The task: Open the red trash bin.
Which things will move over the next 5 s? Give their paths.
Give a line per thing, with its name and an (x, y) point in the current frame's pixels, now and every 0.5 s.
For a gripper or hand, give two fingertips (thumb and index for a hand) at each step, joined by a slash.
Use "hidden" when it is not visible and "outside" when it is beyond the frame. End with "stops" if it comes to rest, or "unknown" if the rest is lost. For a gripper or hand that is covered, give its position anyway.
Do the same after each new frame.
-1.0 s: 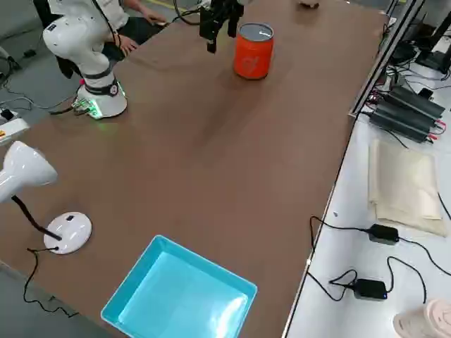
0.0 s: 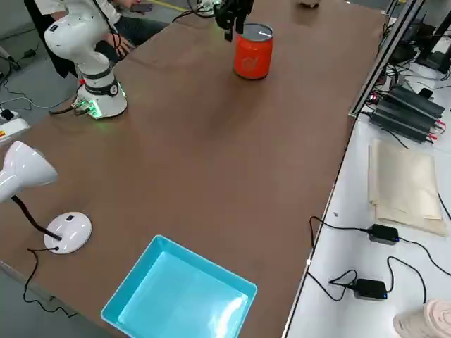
black robot gripper: (228, 40)/(240, 33) (237, 35)/(249, 29) (245, 29)/(259, 25) (253, 24)/(269, 20) (249, 27)/(266, 24) (251, 31)/(265, 27) (252, 33)/(265, 28) (253, 31)/(267, 27) (254, 23)/(271, 21) (255, 15)/(275, 16) (242, 22)/(263, 20)
human hand on the right: (140, 2)/(143, 13) (133, 2)/(136, 11) (126, 2)/(129, 9) (119, 2)/(122, 8) (119, 2)/(122, 8) (118, 2)/(122, 7) (118, 1)/(122, 7) (118, 1)/(122, 7) outside outside outside

